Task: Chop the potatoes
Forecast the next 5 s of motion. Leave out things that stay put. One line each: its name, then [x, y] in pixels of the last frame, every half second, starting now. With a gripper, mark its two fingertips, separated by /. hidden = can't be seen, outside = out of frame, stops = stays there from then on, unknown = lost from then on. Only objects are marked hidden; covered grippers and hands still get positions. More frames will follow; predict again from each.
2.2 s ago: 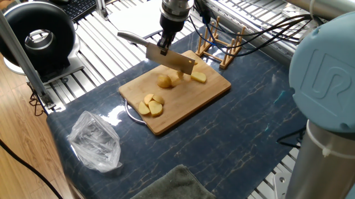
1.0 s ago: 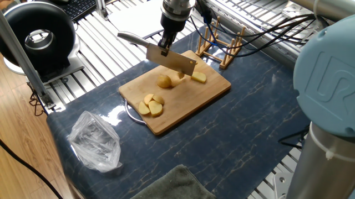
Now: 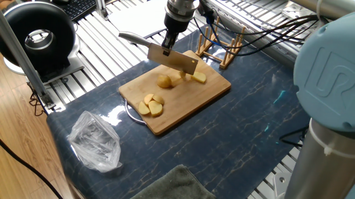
steel cleaver: [164, 55] [166, 53] [168, 53] [166, 57] [164, 56] [164, 55] [166, 53] [168, 52] [173, 50] [178, 50] [182, 51]
small potato piece: [182, 74] [185, 71] [186, 71] [184, 76] [181, 74] [182, 73] [184, 72] [187, 70] [192, 68] [197, 68] [201, 69]
small potato wedge: [194, 75] [194, 73] [194, 72] [195, 72] [195, 72] [196, 72] [198, 71] stops
gripper: [166, 55]/[166, 55] [168, 53]/[168, 53] [170, 53]/[170, 53] [167, 57]/[167, 56] [165, 56]/[165, 56] [165, 55]/[165, 54] [167, 54]/[167, 54] [170, 52]/[170, 52] [173, 50]/[173, 50] [179, 49]/[179, 49] [182, 52]/[182, 52]

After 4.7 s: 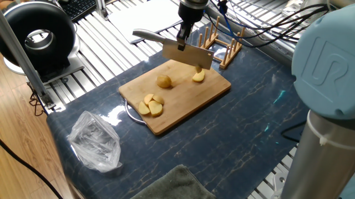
steel cleaver: [179, 50] [185, 51] [190, 51] [193, 52] [194, 54] [195, 55] [196, 55] [197, 56] [199, 56] [196, 58] [194, 61]
small potato piece: [198, 69] [203, 70] [207, 70] [209, 71] [211, 73] [212, 74] [214, 75] [215, 76] [216, 76] [213, 78] [210, 82]
gripper: [181, 50]/[181, 50] [183, 53]/[183, 53] [190, 50]/[190, 50] [192, 51]/[193, 51] [193, 53]/[193, 52] [195, 54]/[195, 53] [195, 54]/[195, 54] [198, 55]/[198, 55] [199, 55]/[199, 55] [195, 56]/[195, 55] [194, 60]/[194, 60]

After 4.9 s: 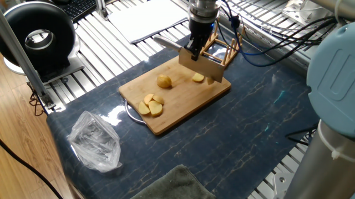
small potato piece: [210, 81] [208, 85] [208, 87] [207, 88] [209, 85] [214, 79] [216, 75] [217, 76] [218, 79] stops
gripper: [194, 60]/[194, 59] [193, 63]/[193, 63] [193, 65]/[193, 65] [193, 66]/[193, 66] [194, 65]/[194, 65] [197, 58]/[197, 58] [198, 54]/[198, 54] [199, 57]/[200, 57] [200, 60]/[200, 59] stops

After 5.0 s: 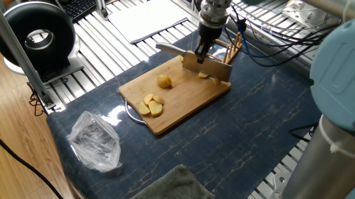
steel cleaver: [199, 64] [199, 54] [192, 49] [190, 50] [185, 52] [182, 54] [179, 56] [176, 58] [175, 59] [174, 57] [173, 55]
small potato piece: [216, 81] [219, 71] [211, 67] [210, 68] [203, 70] [200, 73] [197, 75] [194, 77] [193, 78] [193, 76] [195, 73]
small potato wedge: hidden [204, 65] [196, 74] [193, 82] stops
gripper: [200, 62]/[200, 62] [198, 51]/[199, 50] [191, 47]/[191, 47] [191, 48]/[191, 48] [186, 51]/[186, 51] [178, 54]/[178, 54] [176, 55]/[176, 55] [175, 57]/[175, 57] [173, 59]/[173, 59] [175, 55]/[175, 55] [175, 52]/[175, 52]

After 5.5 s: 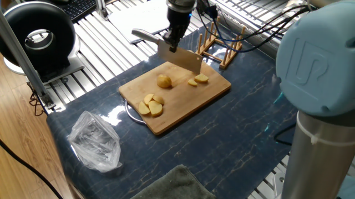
steel cleaver: [172, 53] [159, 57] [152, 60] [150, 60] [150, 59] [151, 57] [154, 56] [157, 57] [160, 58] [162, 54] [164, 46]
gripper: [172, 51]/[172, 51] [159, 55]/[159, 55] [151, 59]/[151, 59] [149, 59]/[150, 58] [149, 58]/[149, 58] [151, 57]/[151, 57] [153, 56]/[153, 56] [156, 56]/[156, 56] [160, 57]/[160, 57] [162, 52]/[162, 52] [164, 45]/[164, 45]

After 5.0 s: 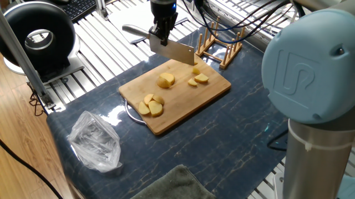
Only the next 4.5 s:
steel cleaver: [164, 46] [165, 46] [164, 45] [164, 45] [163, 44] [159, 45] [154, 48] [154, 53] [157, 58] [159, 61]
gripper: [164, 45]/[164, 45] [165, 44]/[165, 44] [164, 44]/[164, 44] [165, 43]/[165, 42] [163, 43]/[163, 43] [159, 43]/[160, 43] [153, 47]/[153, 47] [154, 52]/[155, 52] [157, 57]/[157, 57] [160, 61]/[160, 61]

